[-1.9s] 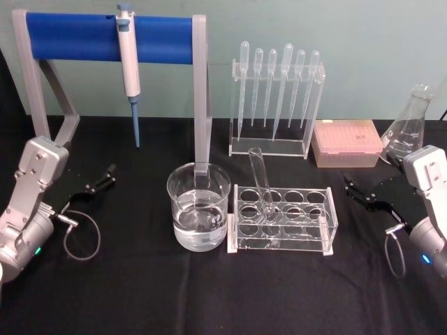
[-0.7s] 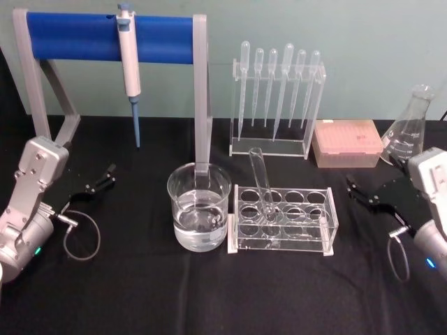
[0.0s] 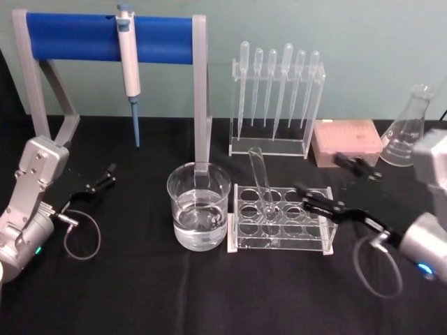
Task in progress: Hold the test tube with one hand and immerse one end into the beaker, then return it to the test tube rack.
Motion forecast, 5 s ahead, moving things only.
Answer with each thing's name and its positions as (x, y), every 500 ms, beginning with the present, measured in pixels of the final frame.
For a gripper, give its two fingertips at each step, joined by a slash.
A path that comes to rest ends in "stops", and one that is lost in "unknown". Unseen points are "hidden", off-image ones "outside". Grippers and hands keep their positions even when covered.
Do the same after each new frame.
glass test tube: (265, 195) (265, 195) (265, 195) (265, 192) (270, 169) (274, 145) stops
robot's right gripper: (296, 191)/(331, 161) (246, 191)/(275, 158) (239, 192)/(264, 163) (246, 181)/(258, 168) (259, 146)/(267, 139) (261, 125)/(270, 119) stops

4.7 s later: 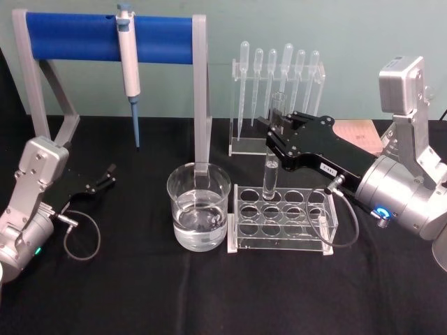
glass test tube: (274, 145) (274, 145) (274, 145) (274, 145) (274, 145) (257, 138) (235, 129) (214, 121) (198, 161) (201, 182) (201, 185)
robot's right gripper: (261, 126)/(270, 119) (261, 126)/(270, 119) (261, 126)/(270, 119) (261, 126)/(270, 119) (261, 126)/(270, 119) (261, 126)/(270, 119) (253, 118)/(262, 111) (199, 100)/(208, 93) (183, 141)/(191, 134) (188, 166)/(196, 159) (188, 168)/(196, 161)

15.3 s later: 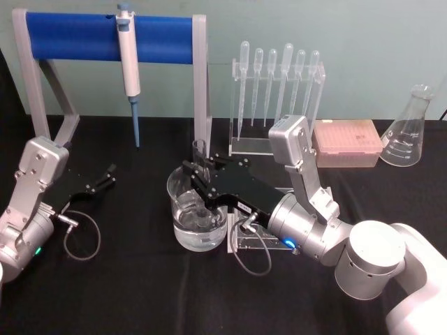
glass test tube: (201, 185) (200, 181) (200, 133) (263, 129) (280, 157) (276, 175) (272, 184) (270, 193) (265, 197) stops
robot's right gripper: (187, 169)/(195, 161) (186, 166)/(194, 158) (183, 112)/(192, 104) (248, 97)/(258, 88) (269, 143)/(279, 136) (262, 157)/(271, 150) (259, 168)/(268, 161) (256, 175)/(264, 168) (251, 182)/(262, 171) (263, 207)/(292, 181) (344, 192)/(388, 171)

